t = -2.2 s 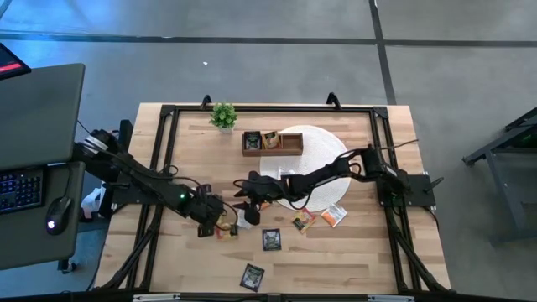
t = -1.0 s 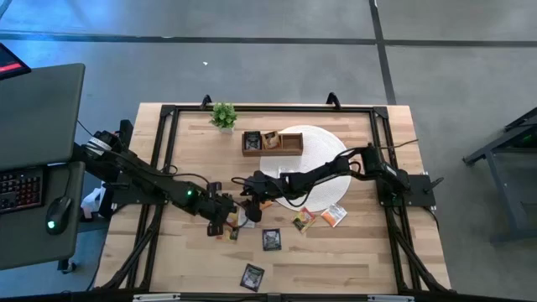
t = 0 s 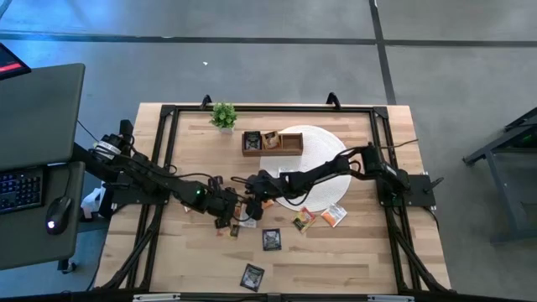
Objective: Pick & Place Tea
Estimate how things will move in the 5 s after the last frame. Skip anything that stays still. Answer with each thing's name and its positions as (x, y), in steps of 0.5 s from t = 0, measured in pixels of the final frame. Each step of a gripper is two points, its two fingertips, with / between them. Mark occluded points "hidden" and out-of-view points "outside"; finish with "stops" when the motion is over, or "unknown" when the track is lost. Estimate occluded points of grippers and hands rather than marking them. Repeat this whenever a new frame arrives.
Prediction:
yellow tea packet: (238, 211) (239, 208) (240, 207) (240, 206) (241, 203) (242, 201) hidden hidden (269, 140) stops
robot's left gripper: (228, 201)/(228, 202) (230, 200)/(230, 202) (226, 199)/(228, 207) (229, 198)/(230, 204) (231, 195)/(232, 200) (227, 188)/(231, 197) (226, 181)/(230, 191) (225, 176)/(230, 186) (226, 176)/(231, 186) (227, 177)/(232, 186) (234, 178)/(239, 188)
robot's right gripper: (242, 202)/(245, 194) (241, 197)/(245, 189) (241, 200)/(244, 192) (241, 200)/(244, 192) (241, 193)/(241, 193) (247, 183)/(247, 183) (263, 142)/(263, 141) (269, 137)/(269, 136) (269, 135)/(270, 133) (261, 165)/(262, 158) (289, 224)/(285, 213)

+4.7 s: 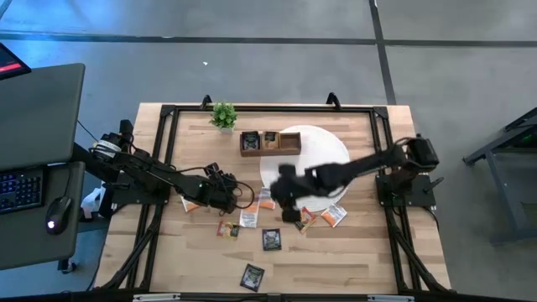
yellow tea packet: (304, 220) (304, 220) (304, 220) (302, 220) (285, 221) (276, 218) (275, 218) hidden hidden hidden (271, 140)
robot's right gripper: (273, 200)/(273, 193) (297, 226)/(292, 214) (299, 227)/(293, 217) (297, 224)/(293, 218) (287, 213)/(286, 212) (281, 215)/(279, 207) (281, 216)/(280, 208) (277, 203)/(277, 201) (273, 143)/(273, 143) (271, 140)/(270, 139) (272, 141)/(272, 138)

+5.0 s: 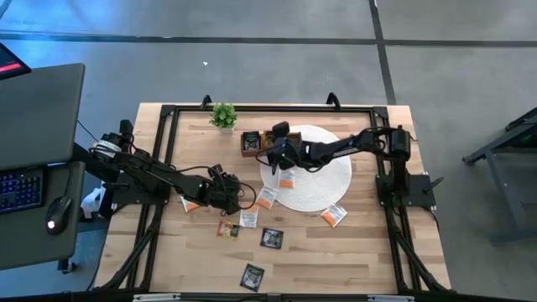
yellow tea packet: (227, 231) (227, 231) (227, 231) (227, 231) (227, 231) (227, 230) hidden (241, 190) (248, 184) (254, 178) (264, 163)
white and orange tea packet: (248, 216) (248, 216) (248, 216) (249, 216) (249, 216) (250, 214) (249, 210) (245, 206) stops
robot's left gripper: (235, 180)/(239, 190) (235, 185)/(238, 195) (232, 210)/(232, 220) (231, 216)/(230, 223) (234, 219)/(231, 231) (232, 218)/(231, 224) (227, 194)/(227, 194) (243, 171)/(244, 171) (246, 167)/(247, 168) (249, 169)/(249, 170) (244, 168)/(248, 175)
robot's right gripper: (272, 141)/(272, 138) (271, 147)/(270, 142) (271, 145)/(271, 140) (262, 170)/(263, 164) (259, 181)/(260, 176) (258, 183)/(259, 177) (254, 184)/(256, 178) (249, 178)/(250, 173) (251, 173)/(253, 169) (252, 173)/(252, 172) (260, 169)/(260, 169)

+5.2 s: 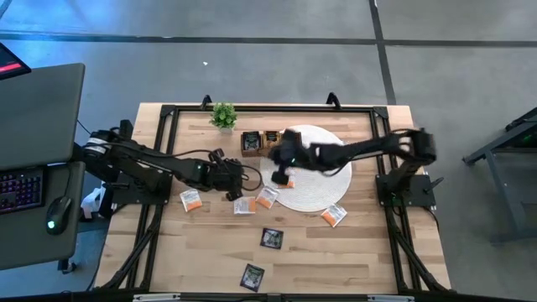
yellow tea packet: (268, 154) hidden (277, 141) (274, 140) (272, 138) (274, 139) stops
robot's right gripper: (268, 155)/(268, 155) (280, 144)/(280, 144) (281, 145)/(281, 144) (278, 141)/(278, 136) (273, 146)/(274, 141) (273, 137)/(273, 136) (280, 143)/(282, 138) (281, 143)/(282, 140) (277, 139)/(277, 139) (281, 139)/(281, 139) (280, 136)/(280, 135)

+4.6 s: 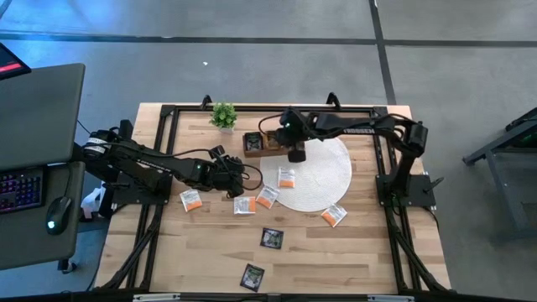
white and orange tea packet: (286, 178) (286, 178) (286, 178) hidden hidden hidden hidden hidden hidden hidden (295, 140)
robot's right gripper: (283, 140)/(283, 140) (280, 136)/(280, 135) (277, 141)/(277, 136) (277, 172)/(277, 167) (282, 172)/(283, 165) (285, 175)/(286, 171) (285, 173)/(285, 173) (291, 131)/(291, 131) (292, 126)/(292, 125) (291, 133)/(291, 129) (309, 185)/(310, 180)

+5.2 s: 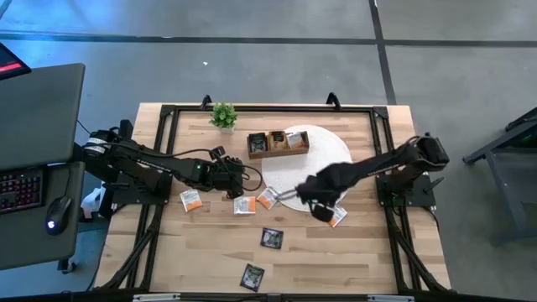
white and orange tea packet: (334, 215) hidden hidden hidden hidden hidden hidden hidden (294, 138) stops
robot's left gripper: (237, 163)/(241, 171) (241, 163)/(245, 170) (254, 171)/(257, 179) (257, 176)/(259, 184) (257, 176)/(259, 184) (257, 176)/(259, 184) (257, 176)/(260, 184) (256, 177)/(259, 185) (234, 172)/(237, 180) (199, 166)/(204, 172) (196, 170)/(202, 175)
robot's right gripper: (327, 198)/(329, 194) (344, 209)/(346, 206) (341, 210)/(344, 207) (340, 210)/(340, 209) (316, 197)/(316, 197) (295, 145)/(295, 145) (298, 132)/(298, 131) (296, 133)/(296, 130) (266, 175)/(267, 169) (267, 190)/(268, 185) (268, 188)/(268, 187)

